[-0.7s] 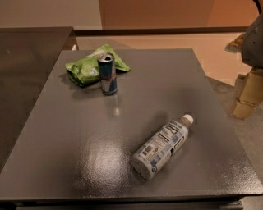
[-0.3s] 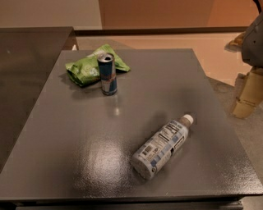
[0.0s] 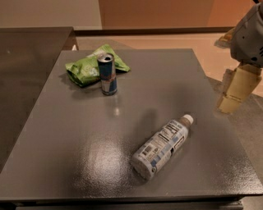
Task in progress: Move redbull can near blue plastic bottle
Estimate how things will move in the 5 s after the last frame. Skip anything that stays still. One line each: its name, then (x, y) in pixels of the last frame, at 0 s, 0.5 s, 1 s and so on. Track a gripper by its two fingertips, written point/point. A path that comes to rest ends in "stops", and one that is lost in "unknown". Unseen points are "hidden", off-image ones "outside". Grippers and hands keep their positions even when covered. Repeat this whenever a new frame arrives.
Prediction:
blue and silver Red Bull can: (108, 74) (108, 74) (108, 74) (108, 74) (108, 74) (108, 74) (108, 74) (108, 74) (108, 74) (110, 74) (121, 76)
robot gripper: (222, 113)/(216, 43) (191, 101)/(197, 36) (165, 91)/(177, 34) (143, 85)/(159, 35) (129, 83)/(146, 38) (116, 83)/(135, 41) (104, 87)/(123, 46) (99, 85)/(114, 48) (99, 78)/(107, 55) (103, 71)/(105, 60) (113, 73)/(116, 61)

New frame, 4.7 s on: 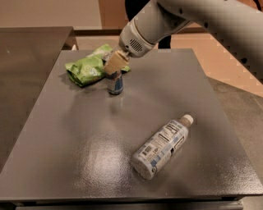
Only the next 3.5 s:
blue and silver Red Bull can: (113, 73) (124, 77) (135, 81) (145, 87) (152, 94) (157, 97) (161, 100) (164, 102)
robot gripper: (105, 70)/(108, 59) (117, 74)/(120, 62) (130, 78)/(132, 65) (140, 83)/(143, 69) (148, 91)/(151, 75) (152, 95)/(155, 79) (156, 98)/(160, 82) (159, 101)/(162, 84)

